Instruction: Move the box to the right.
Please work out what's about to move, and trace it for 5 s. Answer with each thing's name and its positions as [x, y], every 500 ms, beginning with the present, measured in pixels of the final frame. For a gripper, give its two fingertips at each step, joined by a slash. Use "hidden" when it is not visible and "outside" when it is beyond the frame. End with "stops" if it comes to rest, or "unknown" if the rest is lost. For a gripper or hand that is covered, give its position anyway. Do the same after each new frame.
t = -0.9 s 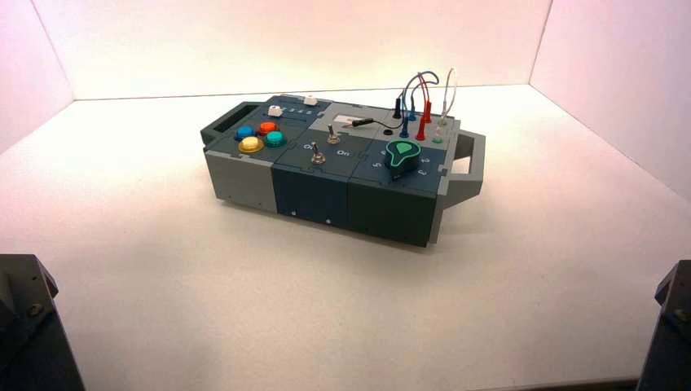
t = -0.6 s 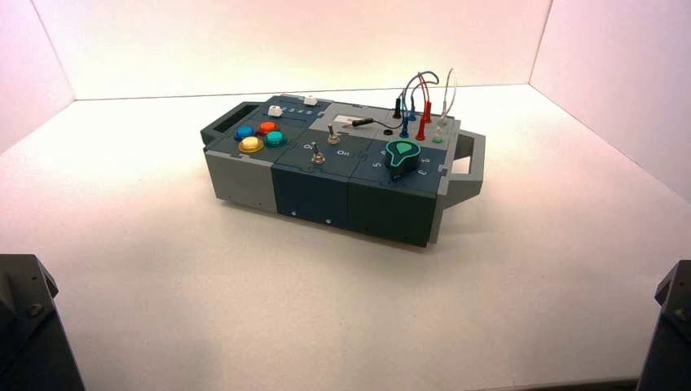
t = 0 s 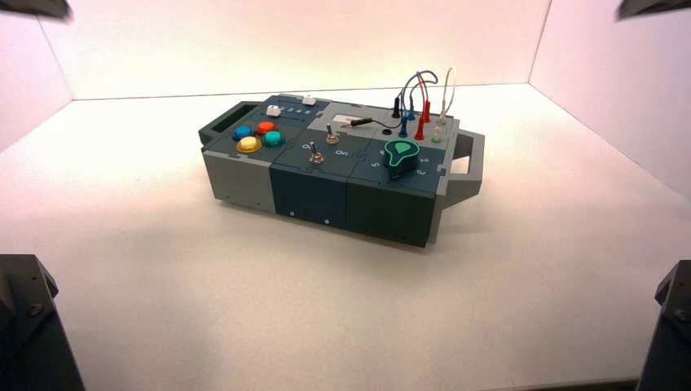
control box with buttons and wires: [341, 165] [341, 165] [341, 165] [341, 165] [341, 165] [341, 165] [347, 165] [364, 167] [381, 166] [402, 165] [426, 166]
robot's left gripper: [50, 18]/[50, 18] [137, 92]/[138, 92] [179, 128]/[179, 128] [182, 141]/[183, 141] [192, 141]/[193, 141] [206, 149]/[206, 149] [212, 156]/[212, 156] [232, 157]/[232, 157] [254, 152]/[254, 152] [276, 150]/[276, 150] [299, 153]/[299, 153]
robot's right gripper: [641, 9]/[641, 9] [613, 6]/[613, 6] outside outside outside outside outside outside outside stops

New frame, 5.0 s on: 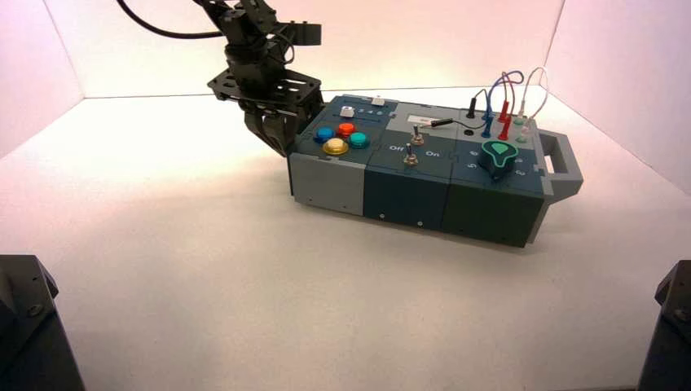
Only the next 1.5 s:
control box with buttons and wires: [426, 166] [445, 165] [474, 166] [474, 166]
robot's left gripper: [299, 153]/[299, 153] [318, 146]/[318, 147] [346, 146]/[346, 146] [335, 150]/[335, 150]

